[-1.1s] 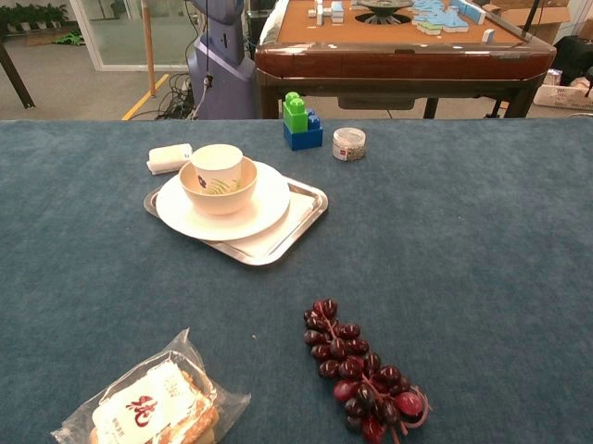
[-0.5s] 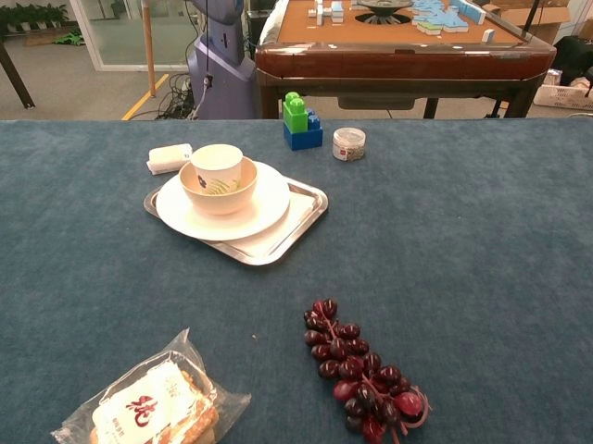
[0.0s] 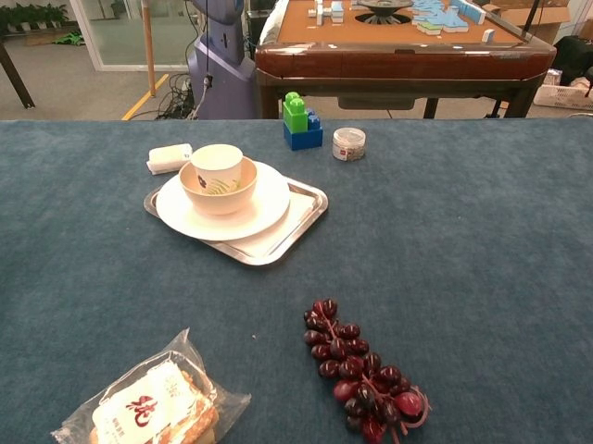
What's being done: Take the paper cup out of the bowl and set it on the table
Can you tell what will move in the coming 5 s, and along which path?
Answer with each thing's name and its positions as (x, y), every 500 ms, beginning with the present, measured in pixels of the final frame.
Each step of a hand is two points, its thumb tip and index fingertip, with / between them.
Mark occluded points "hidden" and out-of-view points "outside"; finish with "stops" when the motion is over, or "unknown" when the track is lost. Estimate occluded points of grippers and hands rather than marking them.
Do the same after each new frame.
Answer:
white paper cup with floral print: (218, 174) (218, 174) (218, 174) (218, 174) (218, 174) (218, 174) (218, 174) (218, 174) (215, 173) (208, 167) (196, 150)
white five-fingered robot hand: outside (40, 194)/(64, 145) (130, 172)/(149, 130) (177, 179)/(192, 142) (189, 180)/(200, 150) (199, 177)/(207, 155) (205, 179)/(210, 160) (207, 176)/(205, 164) (208, 177)/(204, 168) (208, 177)/(202, 167) (197, 162)/(190, 152)

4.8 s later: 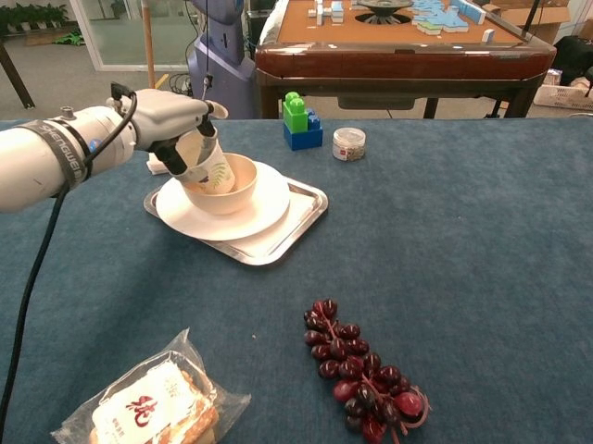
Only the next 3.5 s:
white paper cup with floral print: (204, 162) (183, 132) (130, 134) (86, 151) (70, 183) (70, 196) stops
white five-fingered robot hand: (206, 174)/(199, 164) (184, 145)/(177, 134) (131, 146)/(122, 136) (88, 161)/(78, 151) (71, 188)/(62, 179) (67, 199)/(67, 187) (32, 185)/(57, 151) outside

